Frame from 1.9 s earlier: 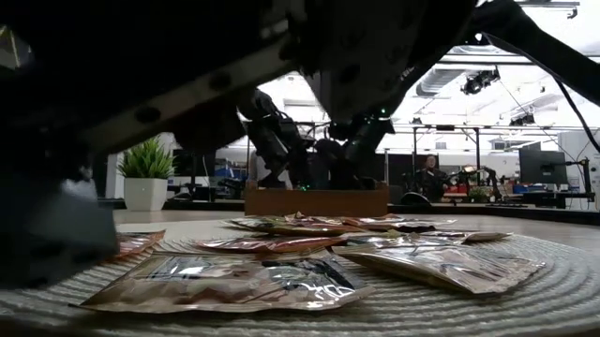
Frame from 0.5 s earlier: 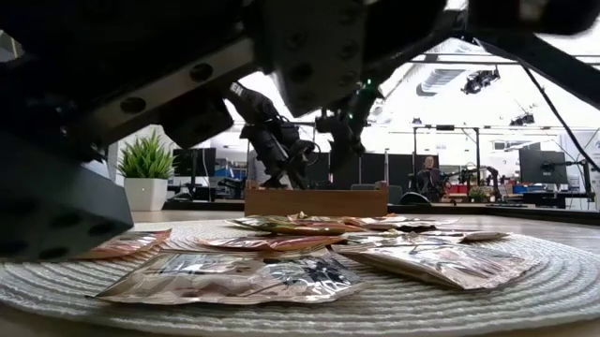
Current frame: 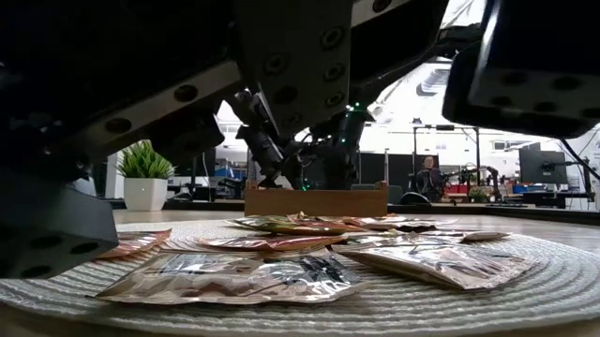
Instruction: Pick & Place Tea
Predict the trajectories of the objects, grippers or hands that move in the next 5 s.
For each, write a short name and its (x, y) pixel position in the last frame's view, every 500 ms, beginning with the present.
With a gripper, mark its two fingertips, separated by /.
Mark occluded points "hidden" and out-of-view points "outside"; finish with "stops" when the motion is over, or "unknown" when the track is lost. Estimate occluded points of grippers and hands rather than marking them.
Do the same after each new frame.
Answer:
round woven placemat: (298, 270) (298, 270) (298, 270) (300, 270) (301, 270) (301, 270) (301, 270) (316, 267) (324, 264) (331, 262) (338, 260)
tan foil tea packet: (234, 278) (234, 278) (234, 278) (234, 277) (234, 276) (234, 276) (234, 276) (256, 274) (274, 272) (291, 269) (308, 266)
robot's left gripper: (291, 207)/(303, 195) (290, 208)/(301, 196) (289, 208)/(300, 196) (288, 208)/(298, 196) (288, 207)/(298, 195) (289, 206)/(298, 194) (276, 212)/(285, 203) (280, 212)/(287, 203) (281, 211)/(287, 202) (282, 211)/(286, 202) (287, 211)/(291, 202)
robot's right gripper: (328, 200)/(328, 201) (326, 213)/(327, 213) (319, 211)/(319, 211) (317, 213)/(318, 213) (315, 212)/(315, 212) (313, 211)/(313, 212) (311, 210)/(311, 211) (310, 209)/(310, 209) (310, 208)/(310, 209) (310, 208)/(310, 209) (319, 204)/(320, 204)

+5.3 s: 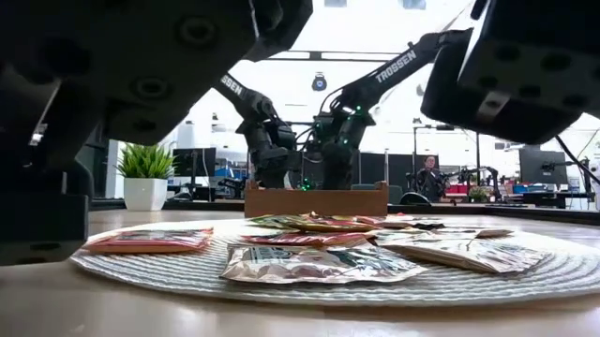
tan foil tea packet: (319, 264) (319, 264) (326, 263) (338, 262) stops
robot's left gripper: (281, 213)/(283, 206) (284, 212)/(284, 212) (295, 210)/(295, 210) (296, 209)/(296, 209) (299, 207)/(299, 207) (295, 207)/(295, 207) (296, 205)/(296, 205) (301, 197)/(301, 197) (312, 200)/(312, 200) (292, 200)/(292, 200) (287, 208)/(287, 208)
robot's right gripper: (324, 197)/(324, 198) (327, 190)/(327, 191) (327, 200)/(327, 200) (327, 204)/(328, 205) (348, 201)/(349, 201) (355, 165)/(356, 165) (364, 131)/(364, 131) stops

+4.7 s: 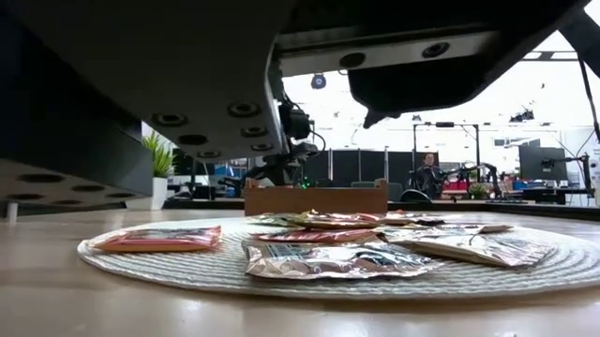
robot's left gripper: (288, 201)/(288, 201) (291, 204)/(291, 204) (298, 200)/(298, 200) (316, 187)/(316, 187) (265, 200)/(265, 200) (287, 200)/(287, 200) (292, 208)/(292, 208) (298, 208)/(298, 208) (322, 202)/(322, 202) (311, 195)/(311, 195) (291, 203)/(291, 203)

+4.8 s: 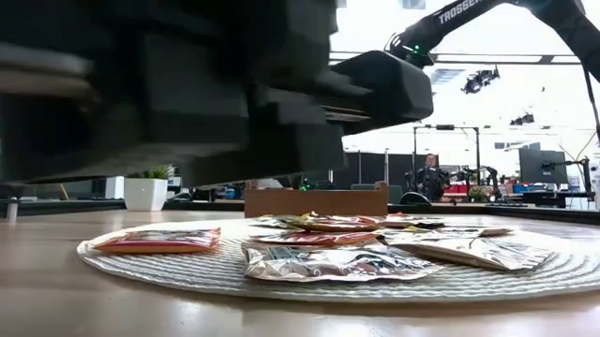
tan foil tea packet: (336, 262) (340, 262) (362, 264) (377, 266) stops
robot's left gripper: (295, 203)/(295, 203) (294, 204)/(294, 204) (298, 214)/(298, 214) (306, 197)/(306, 197) (285, 147)/(285, 147) (286, 136)/(286, 136) (277, 133)/(276, 132) stops
robot's right gripper: (369, 129)/(369, 129) (367, 128)/(367, 129) (366, 128)/(366, 128) (369, 129)/(369, 130) (355, 153)/(355, 153) (331, 180)/(333, 182) (332, 202)/(335, 203) (335, 209)/(338, 212) (328, 208)/(329, 211) (325, 215)/(327, 216) (328, 214)/(328, 214)

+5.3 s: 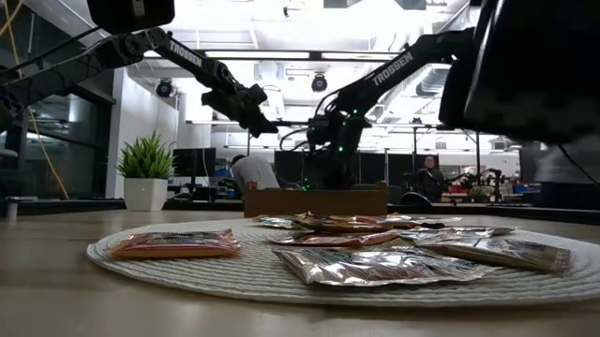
brown tea packet: hidden (321, 198) (319, 177) (309, 174) (314, 169) (306, 163) (306, 164) (306, 170) (307, 178) (314, 181) (314, 184)
robot's right gripper: (327, 207)/(327, 207) (329, 177)/(329, 177) (326, 155)/(326, 155) (316, 150)/(316, 150) (318, 146)/(318, 146) (313, 138)/(313, 138) (313, 139)/(313, 139) (319, 155)/(319, 155) (334, 175)/(334, 175) (344, 173)/(344, 173) (345, 170)/(345, 170)

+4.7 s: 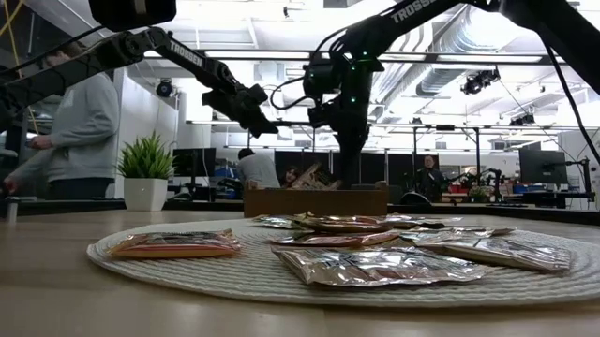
brown tea packet: (313, 183) (314, 185) (315, 186) (312, 187) (312, 186) (312, 185) (312, 184) (313, 184) (316, 188) (319, 191) (321, 194)
robot's right gripper: (346, 173)/(346, 173) (336, 163)/(336, 163) (314, 169)/(314, 169) (322, 195)/(322, 195) (326, 185)/(326, 185) (310, 162)/(310, 162) (312, 163)/(312, 162) (314, 163)/(314, 163) (315, 175)/(314, 175) (320, 178)/(320, 178) (328, 180)/(328, 180)

